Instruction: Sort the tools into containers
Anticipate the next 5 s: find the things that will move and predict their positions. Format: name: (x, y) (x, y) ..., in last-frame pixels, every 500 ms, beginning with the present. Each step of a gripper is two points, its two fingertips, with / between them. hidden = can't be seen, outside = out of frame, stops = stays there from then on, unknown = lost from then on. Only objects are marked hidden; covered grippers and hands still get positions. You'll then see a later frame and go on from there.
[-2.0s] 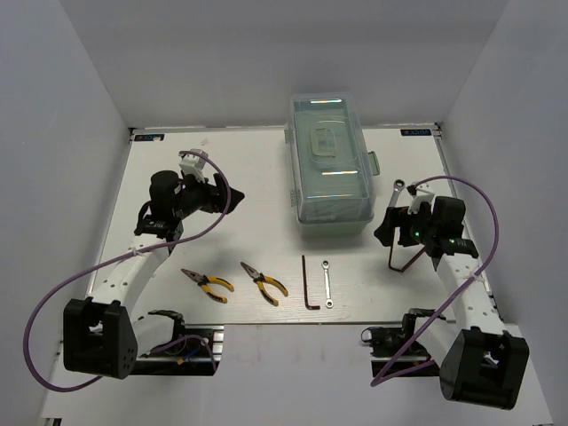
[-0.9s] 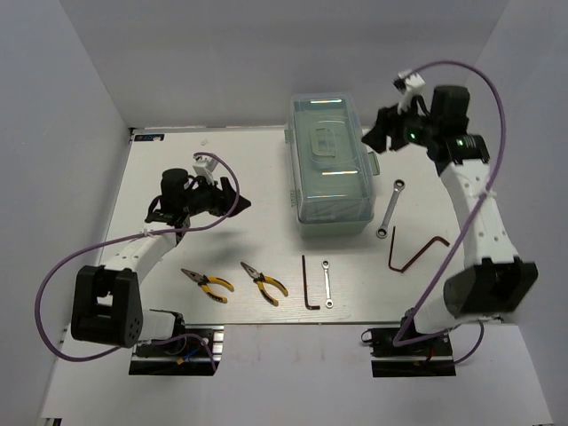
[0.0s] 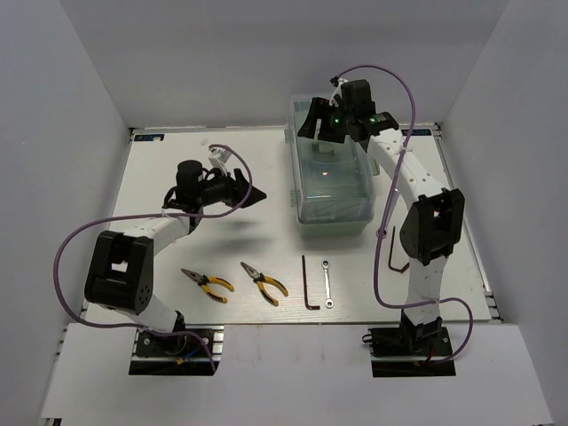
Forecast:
green toolbox with clear lid: (331, 164) (330, 165) (328, 166) (328, 167) (328, 167) (328, 167) (324, 169) (322, 169) (316, 165) (296, 164) (283, 163)
robot's left gripper: (254, 192)/(266, 195) (277, 169)/(288, 172) (279, 161)/(292, 165) (297, 143)/(309, 150) (311, 142)/(326, 147) (315, 140)/(329, 142) (326, 135)/(326, 135) (325, 134)/(326, 134) (305, 118)/(305, 118) (276, 120)/(276, 120) (258, 124)/(259, 123)
robot's right gripper: (300, 134)/(318, 137) (301, 133)/(316, 138) (303, 129)/(316, 134) (303, 130)/(316, 136) (304, 130)/(316, 136) (322, 131)/(342, 139) (375, 159)/(399, 166) (380, 176)/(401, 185) (374, 178)/(376, 180) (350, 176)/(351, 177) (325, 177)/(325, 177)

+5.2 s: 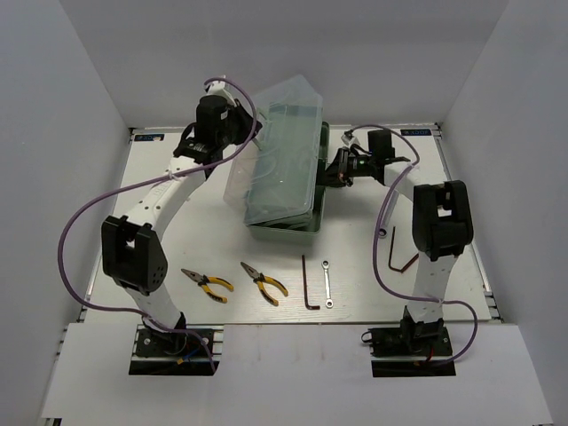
green toolbox with clear lid: (280, 163) (273, 163) (269, 164) (269, 167) (268, 168) (266, 170) (262, 173) (257, 177) (256, 185) stops
robot's left gripper: (257, 124)/(258, 124) (237, 130)/(238, 130) (216, 141)/(216, 141) (204, 154)/(205, 154) (201, 158)/(201, 157) (197, 167)/(198, 166) (174, 204)/(189, 190) (153, 206)/(170, 187) (137, 208)/(157, 188) (156, 218)/(178, 205) (153, 231)/(176, 217)
robot's right gripper: (315, 181)/(315, 181) (317, 181)/(317, 181) (320, 182)/(320, 182) (324, 183)/(324, 183) (324, 183)/(324, 183) (325, 182)/(325, 182) (326, 182)/(326, 182) (326, 182)/(326, 182) (324, 183)/(325, 183) (337, 168)/(347, 166) (335, 189)/(346, 186)

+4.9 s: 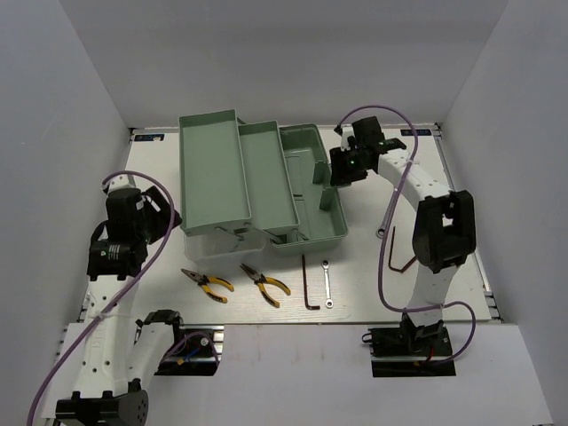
green toolbox with clear lid: (256, 186) (257, 186) (256, 186) (256, 183) (264, 174) (282, 161) stops
robot's left gripper: (154, 227)/(176, 213) (155, 244)/(178, 229) (160, 253)/(181, 237) (163, 261)/(183, 245) (164, 264)/(183, 247) (168, 267)/(187, 250) (170, 264)/(189, 248) (193, 249)/(209, 242) (211, 251)/(220, 250) (218, 248)/(232, 248) (219, 249)/(233, 250)
robot's right gripper: (332, 184)/(343, 181) (337, 207)/(348, 204) (338, 212)/(338, 212) (337, 206)/(337, 206) (342, 202)/(342, 202) (355, 196)/(355, 196) (351, 188)/(358, 190) (351, 178)/(373, 178) (400, 208)/(407, 209) (388, 198)/(399, 200) (388, 206)/(399, 208)

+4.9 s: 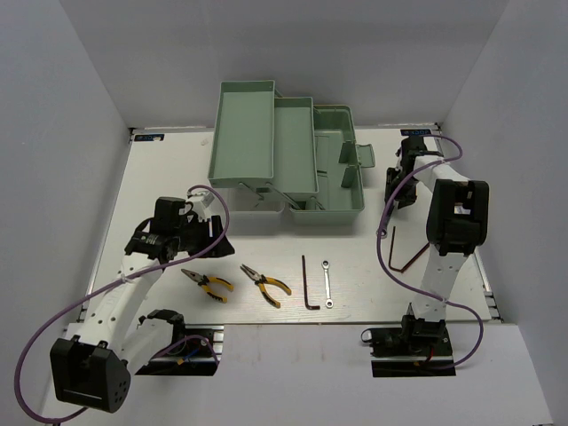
large silver wrench: (390, 209) (392, 209) (389, 207) (385, 179) (346, 156) (333, 180) (332, 185) stops
robot's left gripper: (219, 250)/(234, 250) (219, 249)/(234, 250) (221, 251)/(236, 251) (240, 252)/(254, 254) (284, 249)/(297, 255) (311, 257)/(328, 263) (324, 278)/(338, 282) (323, 282)/(331, 284) (327, 283)/(327, 283) (347, 267)/(348, 268) (347, 175)/(348, 176)
robot's right gripper: (388, 206)/(399, 207) (391, 208)/(395, 208) (389, 206)/(393, 208) (389, 179)/(393, 180) (339, 145)/(343, 145) (337, 161)/(346, 161) (398, 206)/(402, 206) (404, 214)/(407, 216) (399, 212)/(413, 219) (400, 213)/(415, 222) (409, 217)/(410, 218)

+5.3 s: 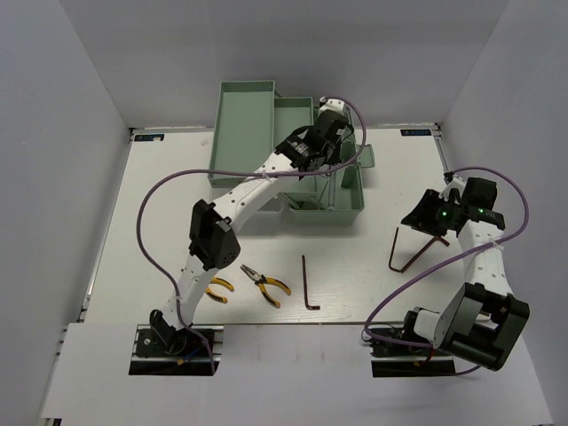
small brown hex key: (393, 251) (393, 251) (393, 251) (394, 251) (390, 230) (373, 185) (315, 152) (287, 163) (280, 169) stops
medium brown hex key: (306, 285) (306, 285) (306, 285) (306, 285) (306, 285) (306, 285) (306, 285) (307, 285) (308, 285) (313, 272) (319, 221)
robot's left gripper: (333, 151)/(334, 152) (331, 159)/(351, 163) (306, 198)/(324, 206) (269, 264)/(290, 272) (278, 274)/(299, 282) (283, 282)/(304, 289) (298, 280)/(320, 287) (294, 284)/(315, 289) (304, 283)/(309, 285) (304, 285)/(304, 285) (330, 205)/(330, 205)
robot's right gripper: (403, 221)/(413, 225) (400, 232)/(407, 235) (392, 246)/(401, 247) (392, 247)/(396, 248) (393, 244)/(393, 244) (371, 180)/(371, 180) (302, 140)/(302, 140) (285, 147)/(295, 148) (369, 162)/(376, 162) (400, 216)/(417, 220) (408, 238)/(425, 243)

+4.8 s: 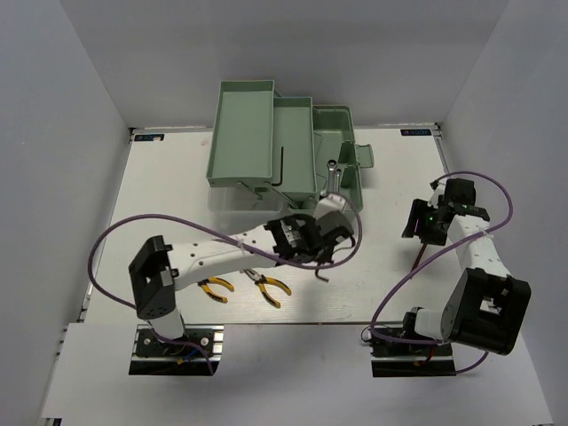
medium brown hex key: (322, 256) (314, 167) hidden (282, 158) stops
large brown hex key: (423, 251) (423, 251) (423, 251) (423, 251) (423, 252) (416, 249) (391, 176) (316, 156) (284, 155) (273, 163) (271, 164)
robot's left gripper: (325, 249)/(325, 249) (309, 153)/(309, 153) (279, 144)/(289, 146) (276, 129)/(301, 133) (248, 152)/(275, 156) (222, 237)/(245, 239) (233, 265)/(255, 266) (252, 276)/(273, 277) (254, 290)/(276, 291) (253, 298)/(271, 299) (266, 296)/(266, 296)
robot's right gripper: (404, 235)/(422, 240) (414, 239)/(431, 244) (419, 240)/(436, 246) (417, 248)/(432, 254) (424, 244)/(425, 244) (416, 241)/(416, 241) (387, 160)/(387, 160) (302, 145)/(302, 145) (280, 147)/(281, 147) (292, 131)/(302, 132) (355, 163)/(374, 163)

